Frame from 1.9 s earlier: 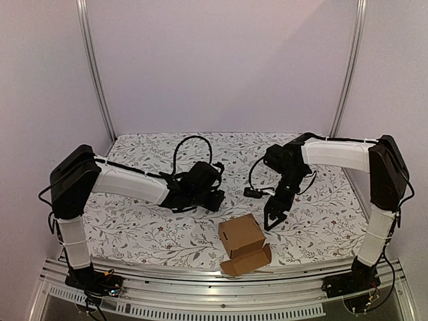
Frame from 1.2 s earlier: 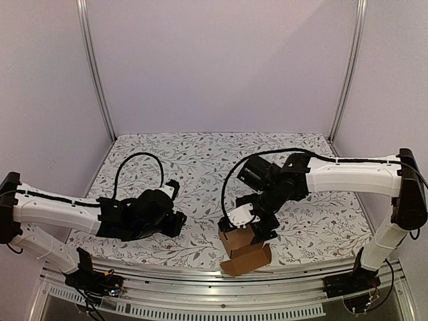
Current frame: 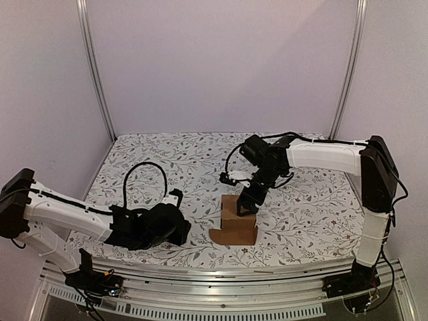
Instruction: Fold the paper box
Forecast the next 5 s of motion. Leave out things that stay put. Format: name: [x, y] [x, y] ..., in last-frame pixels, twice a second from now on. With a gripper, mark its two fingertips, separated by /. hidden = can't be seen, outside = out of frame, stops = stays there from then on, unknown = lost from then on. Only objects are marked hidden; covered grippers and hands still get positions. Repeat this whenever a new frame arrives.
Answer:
brown cardboard box: [237, 221] [239, 221] [250, 222] [254, 224] [253, 227] [253, 227] [254, 225] [254, 225] [259, 224] stops
robot's left gripper: [175, 222]/[190, 226] [186, 230]/[202, 234] [186, 233]/[203, 237] [203, 235]/[219, 240] [210, 234]/[222, 235] [220, 234]/[229, 233] [224, 234]/[229, 234] [225, 233]/[228, 233] [232, 223]/[234, 223] [220, 225]/[232, 225] [228, 229]/[238, 227]
robot's right gripper: [238, 216]/[246, 199] [241, 200]/[248, 184] [260, 205]/[266, 201] [277, 209]/[283, 206] [282, 220]/[280, 203] [280, 235]/[271, 214] [273, 235]/[267, 213] [267, 235]/[264, 213] [264, 234]/[261, 212] [278, 212]/[279, 194] [276, 208]/[278, 194]

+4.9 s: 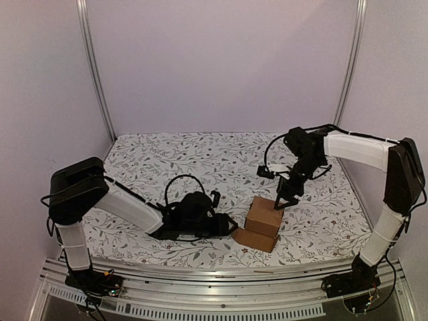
brown cardboard box: [260, 225] [260, 225] [260, 226] [249, 222] [244, 220] stops
robot's left gripper: [226, 228]/[237, 226] [232, 233]/[239, 231] [236, 234]/[237, 233] [226, 225]/[226, 225] [219, 221]/[220, 222] [219, 220]/[220, 221] [219, 219]/[220, 220] [210, 216]/[219, 222] [203, 225]/[211, 229] [211, 224]/[212, 224] [213, 222]/[214, 222]
robot's right gripper: [276, 208]/[278, 193] [277, 216]/[280, 202] [277, 218]/[280, 205] [284, 216]/[285, 201] [266, 207]/[269, 191] [253, 211]/[261, 203] [252, 213]/[259, 205] stops

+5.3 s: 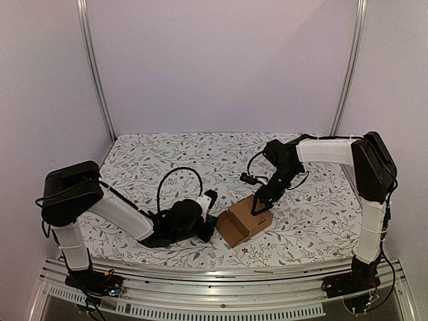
robot's right gripper: [253, 214]/[260, 208] [253, 215]/[260, 208] [253, 215]/[260, 208] [262, 208]/[268, 196] [262, 243]/[256, 215] [253, 240]/[249, 214] [250, 239]/[247, 217] [248, 237]/[246, 216] stops

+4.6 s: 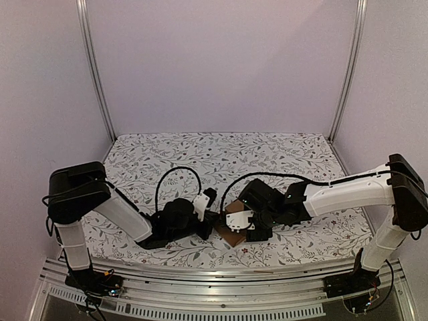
robot's left gripper: [218, 215]/[219, 216] [216, 212]/[220, 216] [209, 217]/[215, 219] [215, 218]/[215, 218] [218, 218]/[218, 218] [220, 221]/[220, 221] [219, 223]/[219, 224] [221, 221]/[221, 221] [223, 219]/[223, 219] stops

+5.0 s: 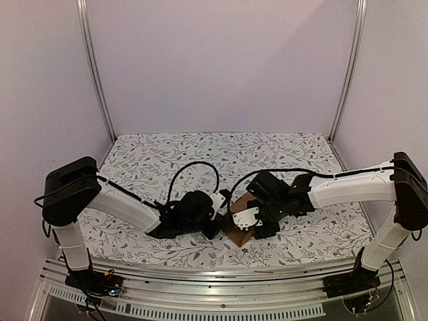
brown cardboard box: [247, 218] [247, 219] [243, 219] [241, 219] [239, 220] [238, 220] [239, 220] [240, 220] [248, 219] stops
robot's right gripper: [254, 237]/[249, 216] [255, 239]/[249, 219] [253, 237]/[247, 217] [251, 237]/[246, 215] [245, 235]/[244, 216] [243, 233]/[244, 216] [245, 237]/[244, 217] [247, 237]/[245, 217] [259, 230]/[259, 209] [266, 229]/[266, 208] [269, 238]/[266, 212]

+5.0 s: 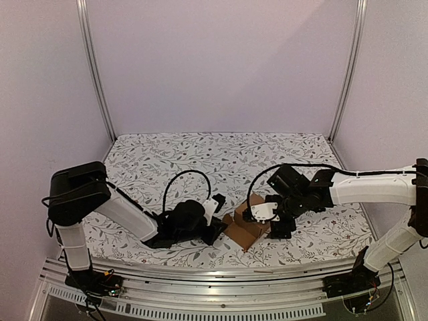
robot's left gripper: [221, 222]/[227, 226] [223, 222]/[227, 224] [225, 223]/[226, 223] [227, 222]/[227, 222] [228, 220]/[229, 220] [229, 219]/[229, 219] [229, 219]/[229, 219] [229, 219]/[229, 219] [229, 218]/[230, 218] stops
robot's right gripper: [268, 237]/[265, 211] [263, 238]/[259, 212] [259, 238]/[256, 213] stops

